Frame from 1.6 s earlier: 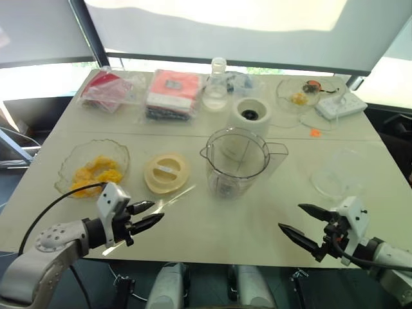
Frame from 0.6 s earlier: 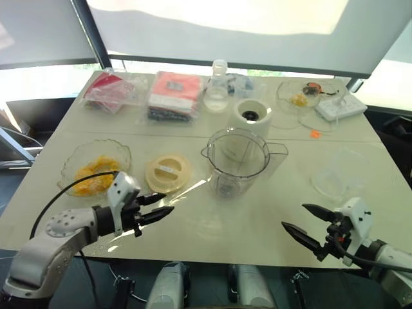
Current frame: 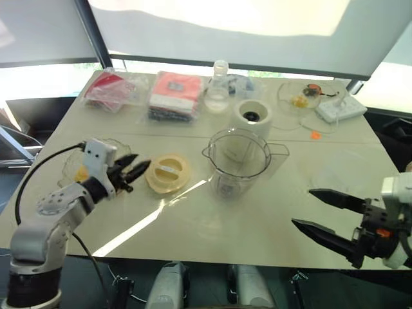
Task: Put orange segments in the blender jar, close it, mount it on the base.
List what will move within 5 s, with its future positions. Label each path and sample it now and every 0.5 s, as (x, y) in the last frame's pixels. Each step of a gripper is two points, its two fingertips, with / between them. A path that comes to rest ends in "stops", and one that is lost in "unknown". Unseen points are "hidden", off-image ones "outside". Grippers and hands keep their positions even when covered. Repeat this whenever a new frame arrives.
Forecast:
left gripper: (138, 154)/(151, 161) (122, 164)/(133, 172) (105, 174)/(115, 183) (113, 165)/(119, 169) (95, 152)/(104, 158) (101, 151)/(109, 159) (110, 153)/(118, 161) (113, 154)/(121, 162) (111, 157)/(120, 166) (111, 153)/(120, 163) (118, 152)/(127, 161)
right gripper: (308, 191)/(291, 220) (300, 192)/(286, 221) (292, 193)/(280, 222) (290, 185)/(275, 212) (290, 183)/(274, 209) (285, 183)/(268, 209) (285, 183)/(267, 207) (284, 181)/(266, 204) (283, 177)/(264, 201) (282, 174)/(264, 198) (281, 172)/(263, 195)

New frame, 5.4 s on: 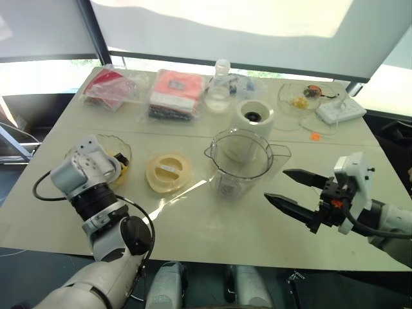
clump of orange segments: (113, 169) (115, 167) (114, 164) (93, 156) (102, 133) (151, 83) (253, 95) (236, 162) (232, 185) (229, 185) (228, 185)
left gripper: (120, 154)/(128, 163) (122, 154)/(129, 162) (120, 155)/(135, 159) (98, 151)/(110, 151) (109, 129)/(119, 135) (159, 79)/(163, 84) (261, 92)/(267, 100) (250, 140)/(249, 156) (252, 84)/(256, 106) (225, 98)/(233, 121) (214, 106)/(223, 128)
right gripper: (282, 171)/(264, 194) (281, 165)/(261, 188) (281, 164)/(261, 186) (284, 165)/(265, 187) (296, 171)/(277, 190) (335, 182)/(310, 197) (342, 178)/(310, 192) (341, 178)/(308, 190) (357, 193)/(322, 198) (381, 205)/(359, 196) (373, 194)/(350, 190)

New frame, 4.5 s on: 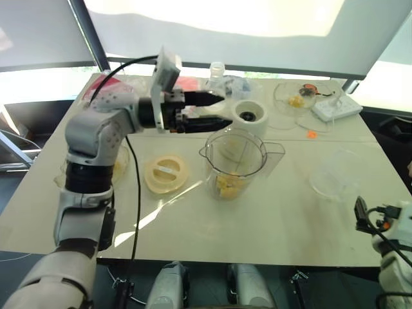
clear plastic measuring cup: (337, 174) (335, 172) (332, 169) (334, 167) (339, 153) (336, 100) (308, 109) (279, 117) (265, 115) (260, 111) (282, 108)
left gripper: (225, 98)/(233, 121) (214, 106)/(223, 128) (203, 113)/(213, 136) (194, 120)/(203, 143) (184, 121)/(193, 145) (175, 122)/(183, 144) (178, 125)/(186, 147) (182, 128)/(189, 150) (184, 129)/(191, 151) stops
right gripper: (381, 205)/(359, 196) (373, 194)/(350, 190) (366, 183)/(341, 185) (364, 175)/(345, 178) (370, 154)/(362, 156) (379, 80)/(373, 84) (341, 79)/(339, 86) (304, 79)/(304, 87) (287, 68)/(286, 75) (283, 62)/(281, 69) (315, 79)/(310, 83)

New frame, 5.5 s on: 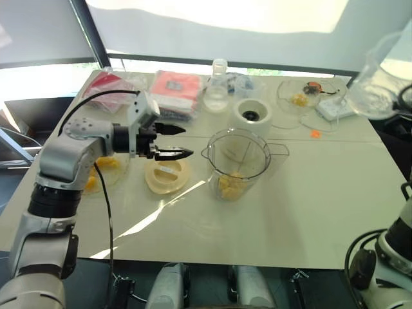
clear plastic measuring cup: (385, 77) (398, 162) (368, 182) (368, 183) (368, 184) (369, 185) stops
cream blender lid: (167, 174) (161, 176) (164, 174) (164, 174) (164, 174) (165, 174) (167, 173) (167, 173) (168, 172) (165, 165) (195, 84)
left gripper: (187, 131)/(194, 153) (190, 131)/(198, 154) (191, 132)/(199, 154) (191, 134)/(199, 155) (191, 135)/(200, 156) (184, 140)/(189, 160) (175, 147)/(175, 167) (177, 155)/(173, 175) (177, 163)/(175, 174) (174, 157)/(174, 165) (200, 71)/(203, 86)
right gripper: (410, 97)/(402, 104) (408, 178)/(400, 180) (389, 184)/(381, 184) (396, 190)/(381, 191) (404, 195)/(381, 199) (407, 200)/(378, 204) (402, 201)/(367, 209) (388, 186)/(351, 198) (363, 172)/(327, 187) (350, 173)/(316, 189) (338, 179)/(307, 193)

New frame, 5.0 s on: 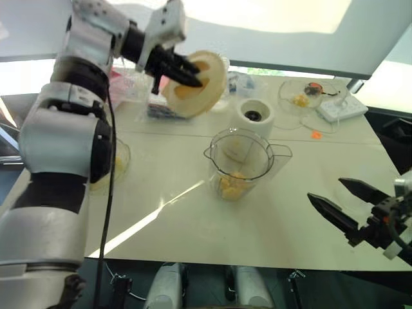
clump of orange segments: (232, 186) (232, 186) (232, 186) (233, 186) (234, 186) (234, 186) (236, 188) (238, 192) (240, 194) (239, 194) (234, 193)
clear plastic measuring cup: (371, 187) (371, 187) (371, 187) (371, 188) (371, 190) (371, 190) (373, 193) (375, 197) (379, 200) (379, 200) (375, 196)
cream blender lid: (195, 84) (239, 109) (252, 140) (247, 146) (242, 152) (241, 154) (247, 158) (250, 162) (252, 165) (246, 160) (238, 158)
clear blender jar: (239, 164) (239, 164) (239, 164) (239, 164) (239, 164) (239, 164) (243, 167) (246, 171) (248, 174) (244, 172) (237, 171)
left gripper: (200, 71)/(203, 86) (246, 97)/(245, 111) (263, 129)/(259, 144) (258, 137)/(253, 150) (253, 145)/(247, 156) (252, 148)/(246, 159) (257, 151)/(251, 162) (261, 155)/(257, 166) (262, 157)/(259, 168) (256, 152)/(254, 162) (247, 150)/(246, 160)
right gripper: (338, 179)/(307, 193) (319, 174)/(290, 187) (310, 174)/(283, 185) (302, 169)/(275, 178) (293, 163)/(267, 171) (285, 161)/(264, 171) (281, 165)/(270, 172) (284, 167)/(276, 174) (285, 167)/(277, 174) (281, 168)/(273, 174) (274, 169)/(267, 172)

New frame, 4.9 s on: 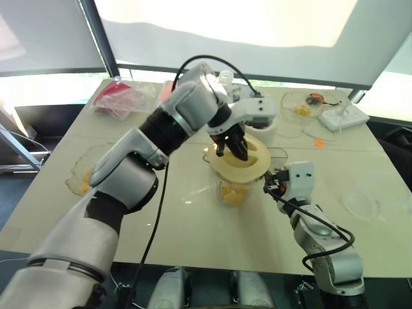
clump of orange segments: (234, 193) (233, 193) (232, 194) (230, 194) (230, 194) (235, 191) (261, 161) (288, 131) (307, 93) (291, 96) (275, 99)
clear plastic measuring cup: (375, 196) (375, 196) (375, 196) (374, 195) (374, 194) (381, 196) (379, 193) (377, 190) (376, 188) hidden hidden
cream blender lid: (238, 158) (237, 158) (235, 158) (233, 158) (231, 158) (236, 155) (276, 112) (316, 69) (350, 12) (326, 18) (302, 25)
clear blender jar: (238, 171) (236, 171) (235, 171) (233, 171) (232, 171) (237, 169) (270, 135) (302, 101) (328, 57) (308, 62) (288, 67)
left gripper: (247, 150)/(247, 161) (245, 148)/(245, 158) (243, 148)/(244, 158) (240, 149)/(241, 158) (230, 143)/(235, 161) (241, 142)/(242, 164) (221, 141)/(225, 162) (202, 140)/(208, 160) (187, 140)/(195, 160) (188, 141)/(198, 161) (190, 143)/(200, 162)
right gripper: (275, 169)/(267, 173) (273, 168)/(266, 171) (271, 167)/(264, 170) (269, 167)/(262, 170) (268, 167)/(261, 170) (277, 162)/(269, 166) (313, 130)/(306, 134) (350, 98)/(343, 103) (379, 56)/(373, 62) (355, 60)/(349, 65) (331, 64)/(325, 69)

